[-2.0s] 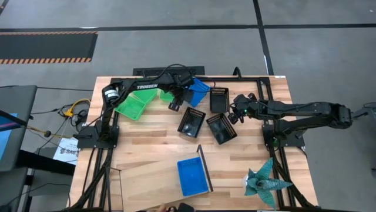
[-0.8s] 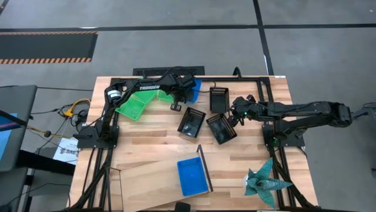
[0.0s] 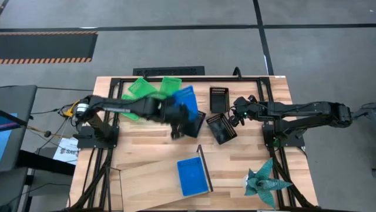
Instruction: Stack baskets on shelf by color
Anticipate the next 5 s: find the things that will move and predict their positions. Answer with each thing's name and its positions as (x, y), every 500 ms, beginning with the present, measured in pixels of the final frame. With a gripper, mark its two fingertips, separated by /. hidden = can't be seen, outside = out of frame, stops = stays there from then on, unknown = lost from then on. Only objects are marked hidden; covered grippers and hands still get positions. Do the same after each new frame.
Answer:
blue basket: (186, 103) (189, 132) (192, 161) (190, 168) (190, 171) (191, 173) (191, 175) stops
robot's left gripper: (182, 120)/(182, 120) (181, 157)/(181, 157) (186, 183)/(186, 183) (182, 189)/(182, 189) (183, 189)/(183, 189) (183, 186)/(184, 190) (186, 185)/(187, 189) (193, 185)/(193, 185) (192, 181)/(192, 181) (172, 177)/(172, 177) (181, 185)/(181, 185)

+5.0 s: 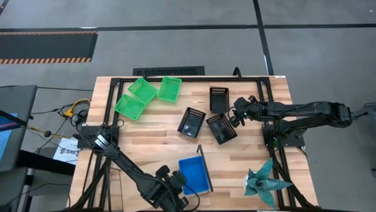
robot's left gripper: (181, 185)/(181, 185) (180, 157)/(180, 158) (183, 111)/(186, 118) (165, 89)/(168, 94) (160, 83)/(164, 87) (158, 79)/(161, 83) (167, 84)/(170, 89) (171, 85)/(174, 95) (167, 93)/(168, 103) (167, 94)/(168, 104) (167, 96)/(167, 104)

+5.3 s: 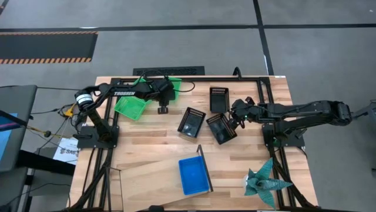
green basket: (170, 90) (168, 90) (171, 93) (171, 102) (161, 127) (159, 154) (162, 166) (164, 171) (165, 173) (167, 177) (167, 181)
robot's left gripper: (169, 97)/(169, 100) (170, 100)/(170, 100) (175, 99)/(175, 99) (175, 108)/(175, 108) (163, 138)/(163, 138) (160, 164)/(160, 164) (166, 176)/(166, 176) (167, 183)/(167, 183) (168, 185)/(168, 185) (169, 188)/(169, 188) (169, 188)/(170, 192)

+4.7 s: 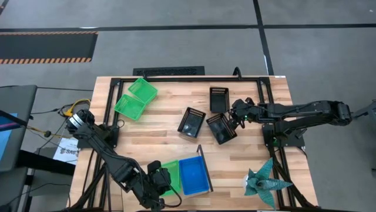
robot's left gripper: (170, 189)/(170, 189) (170, 186)/(170, 192) (147, 166)/(150, 170) (152, 187)/(154, 190) (147, 187)/(149, 189) (149, 196)/(151, 198) (153, 193)/(155, 196) (156, 164)/(157, 167) (160, 122)/(163, 126) (148, 118)/(152, 121) (142, 111)/(147, 115)

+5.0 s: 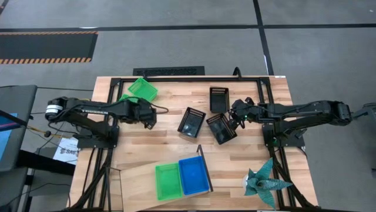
green basket: (130, 107) (130, 107) (131, 108) (136, 108) (146, 118) (162, 144) (168, 167) (165, 175) (165, 178) stops
robot's left gripper: (142, 111)/(147, 115) (136, 110)/(142, 114) (138, 114)/(143, 117) (141, 118)/(141, 118) (152, 127)/(152, 127) (159, 160)/(159, 160) (171, 192)/(171, 192) (165, 198)/(165, 198) stops

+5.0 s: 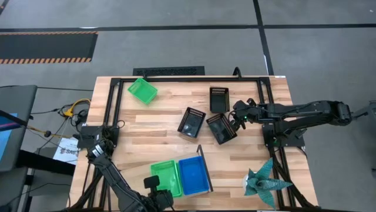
green basket: (143, 91) (143, 91) (143, 91) (143, 91) (143, 91) (143, 91) (143, 91) (143, 91) (143, 91) (153, 104) (164, 117)
robot's left gripper: (164, 198)/(164, 198) (166, 197)/(166, 197) (166, 198)/(166, 199) (166, 194)/(167, 201) (172, 155)/(175, 164) (164, 96)/(169, 103) (152, 91)/(157, 95) (150, 96)/(154, 100) (150, 98)/(152, 99) (151, 99)/(151, 99) (160, 105)/(160, 105)

